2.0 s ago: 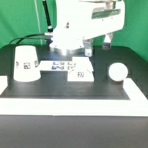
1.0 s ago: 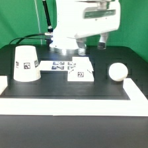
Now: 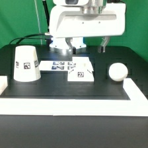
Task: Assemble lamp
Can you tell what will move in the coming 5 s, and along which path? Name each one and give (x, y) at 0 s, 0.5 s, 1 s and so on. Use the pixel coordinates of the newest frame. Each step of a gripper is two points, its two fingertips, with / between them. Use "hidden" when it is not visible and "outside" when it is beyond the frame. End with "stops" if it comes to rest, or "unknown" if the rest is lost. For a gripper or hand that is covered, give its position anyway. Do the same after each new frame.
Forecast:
white lamp base: (81, 70) (81, 70) (81, 70) (81, 70) (81, 70) (81, 70) (80, 70) (80, 70) (84, 74) (89, 80) (102, 86)
gripper: (74, 54)/(98, 52) (70, 57)/(93, 55) (70, 57)/(93, 56) (69, 58)/(91, 57) (69, 59)/(91, 58) (69, 62)/(90, 61) (72, 63)/(88, 62) (72, 63)/(88, 62) (75, 67)/(92, 66) (81, 74)/(100, 72) (92, 80)/(112, 78)

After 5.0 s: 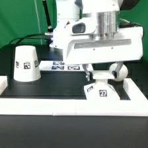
white lamp base: (102, 86) (102, 86) (111, 90) (115, 92) (118, 94) stops
gripper: (92, 80)/(112, 78) (92, 80)/(113, 78) (101, 84)/(122, 82) (107, 87)/(129, 84) (109, 88)/(130, 85) (104, 86)/(132, 83) (101, 73)/(128, 70) (103, 66)/(129, 63) (103, 66)/(128, 64) (109, 67)/(133, 65) (109, 67)/(133, 66)

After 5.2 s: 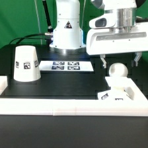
white lamp bulb: (118, 72) (118, 72) (118, 72) (118, 72) (118, 72) (118, 72) (117, 72) (116, 71) (115, 71) (114, 59) (115, 51)
gripper: (109, 68)/(132, 67) (110, 69)/(132, 67) (108, 67)/(130, 66) (110, 67)/(131, 66) (105, 68)/(127, 67) (106, 70)/(127, 70) (104, 73)/(125, 73) (106, 74)/(123, 74) (106, 74)/(123, 74) (102, 58)/(120, 57) (104, 57)/(122, 56)

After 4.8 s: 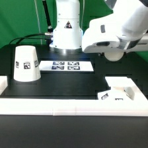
white lamp bulb: (114, 52) (116, 50) (118, 48) (117, 49) (117, 49) (116, 49) (115, 48) (113, 47) (115, 46) (119, 52) (120, 59)
gripper: (103, 55)/(122, 54) (103, 60)/(122, 58) (106, 48)/(126, 47) (106, 51)/(128, 49) (106, 49)/(128, 47) (106, 50)/(127, 48) (104, 46)/(125, 45) (100, 45)/(121, 46) (106, 41)/(127, 42) (110, 47)/(130, 49) (111, 54)/(130, 55)

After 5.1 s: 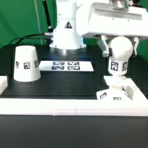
white lamp bulb: (120, 60) (120, 64) (121, 64) (120, 64) (119, 64) (120, 64) stops
gripper: (110, 56)/(130, 56) (111, 60)/(130, 61) (109, 60)/(132, 61) (110, 55)/(133, 56) (110, 48)/(134, 50) (114, 53)/(137, 51) (115, 58)/(137, 53) (111, 61)/(134, 57) (114, 60)/(132, 57) (113, 60)/(134, 57) (109, 59)/(134, 59)

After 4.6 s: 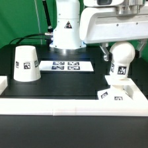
gripper: (111, 60)/(134, 58) (110, 59)/(134, 59) (113, 57)/(135, 60) (115, 57)/(134, 61) (109, 58)/(137, 60) (108, 59)/(138, 58) (109, 60)/(134, 57) (111, 61)/(130, 57) (113, 61)/(129, 57) (108, 60)/(131, 58) (107, 59)/(131, 60)

